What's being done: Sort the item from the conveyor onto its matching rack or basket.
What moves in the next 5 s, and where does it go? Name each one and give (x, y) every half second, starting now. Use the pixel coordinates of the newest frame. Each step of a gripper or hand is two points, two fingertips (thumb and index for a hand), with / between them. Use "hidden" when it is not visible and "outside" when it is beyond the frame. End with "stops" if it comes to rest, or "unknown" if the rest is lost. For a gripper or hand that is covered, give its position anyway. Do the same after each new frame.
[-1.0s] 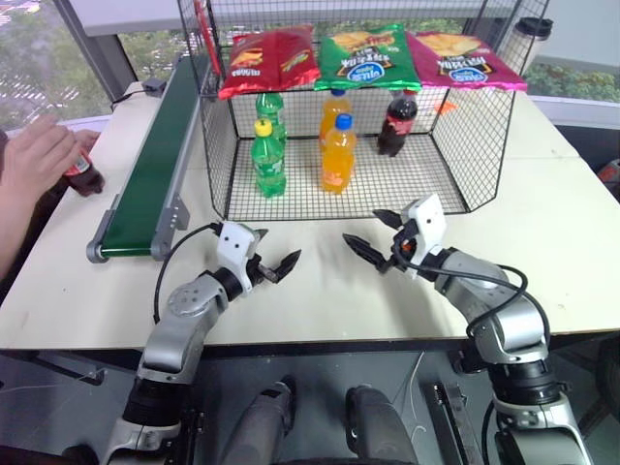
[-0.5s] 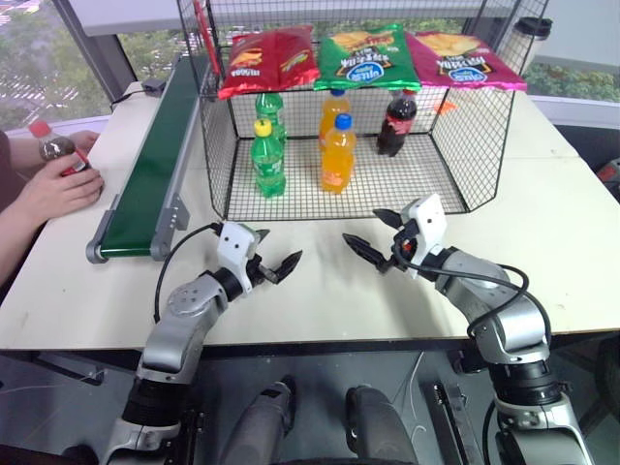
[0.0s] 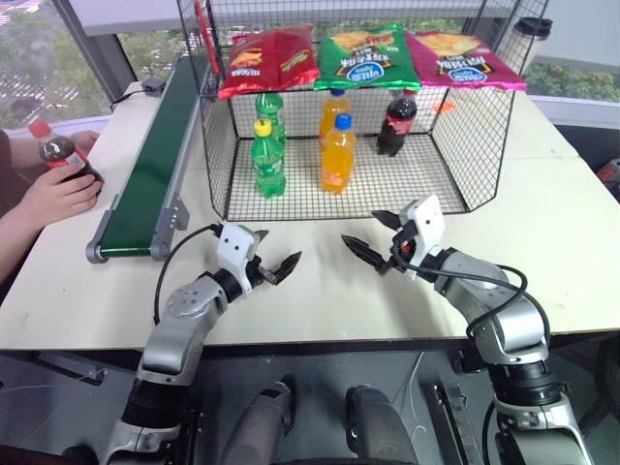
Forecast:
cola bottle with red cap: (67, 158) (64, 152) (158, 40) (163, 59) (156, 79) (156, 99) (139, 127) (123, 173) (181, 174) (239, 175) (299, 179)
left gripper: (269, 231)/(302, 252) (269, 231)/(302, 252) (270, 229)/(303, 249) (240, 212)/(278, 228) (201, 193)/(247, 203) (131, 187)/(183, 185) (87, 195)/(141, 189) (113, 199)/(158, 196) (168, 195)/(211, 201) (223, 192)/(264, 207) (277, 192)/(317, 215)
right gripper: (341, 234)/(371, 212) (340, 235)/(370, 212) (340, 235)/(369, 212) (330, 239)/(356, 211) (317, 244)/(340, 209) (302, 233)/(327, 200) (299, 233)/(325, 198) (302, 235)/(328, 201) (312, 213)/(341, 182) (322, 191)/(353, 163) (328, 175)/(361, 148)
hand on the left: (81, 166)/(95, 177) (77, 158)/(94, 170) (169, 32)/(180, 47) outside outside outside outside outside outside outside outside

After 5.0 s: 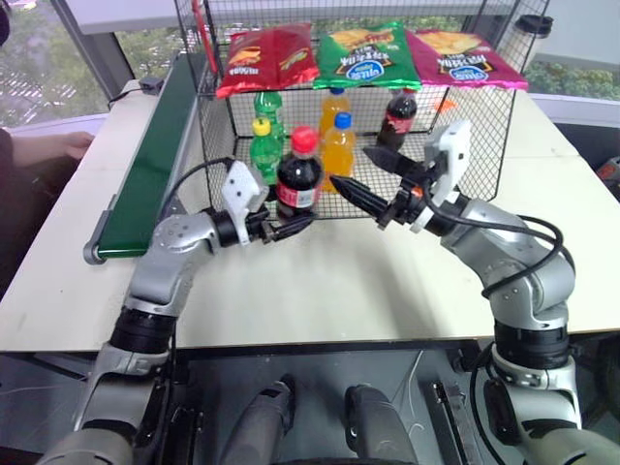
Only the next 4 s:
cola bottle with red cap: (299, 179) (341, 204) (342, 210) (361, 194) (384, 174) (408, 154) (410, 159) stops
left gripper: (277, 192)/(317, 215) (326, 209)/(356, 240) (325, 214)/(353, 247) (309, 212)/(339, 243) (290, 211)/(323, 238) (271, 209)/(306, 232) (272, 212)/(307, 235) (274, 216)/(308, 240) (275, 221)/(308, 245)
right gripper: (328, 175)/(361, 148) (325, 187)/(355, 156) (332, 186)/(353, 168) (352, 169)/(373, 154) (377, 148)/(397, 136) (401, 127)/(422, 119) (399, 148)/(425, 140) (397, 168)/(429, 160) (395, 189)/(433, 180)

